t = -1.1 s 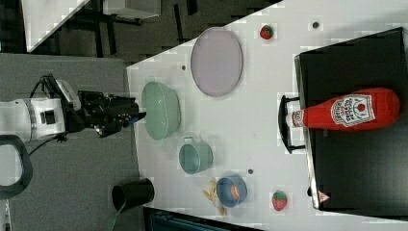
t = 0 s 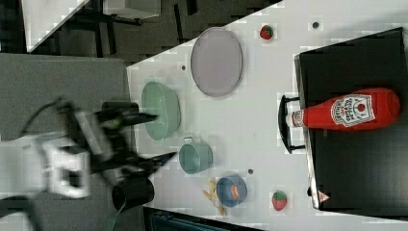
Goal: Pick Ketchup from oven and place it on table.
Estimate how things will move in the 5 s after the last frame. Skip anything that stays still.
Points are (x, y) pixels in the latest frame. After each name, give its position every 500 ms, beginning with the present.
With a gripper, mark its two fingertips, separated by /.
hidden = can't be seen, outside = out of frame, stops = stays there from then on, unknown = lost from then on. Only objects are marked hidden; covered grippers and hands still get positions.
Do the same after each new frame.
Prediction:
red plush ketchup bottle: (349, 110) (349, 110) (350, 111) (355, 115) (359, 120) (344, 118) (325, 114) (270, 111) (212, 107) (158, 104) (189, 112)
black robot gripper: (158, 116)/(177, 153) (232, 104)/(250, 148) (299, 96)/(314, 145) (338, 99)/(349, 145) (347, 107)/(354, 140) (332, 104)/(339, 136) (312, 101)/(320, 132) (260, 99)/(270, 126) (206, 97)/(218, 121) (155, 96)/(169, 116) (185, 104)/(197, 124)

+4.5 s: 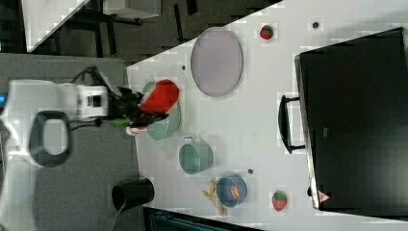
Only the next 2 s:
red plush ketchup bottle: (157, 104) (188, 112) (219, 119) (250, 127) (250, 127)
black robot gripper: (154, 96)/(168, 115) (183, 104)/(196, 124) (213, 113)/(223, 132) (243, 121)/(251, 141) (174, 112)/(186, 130)

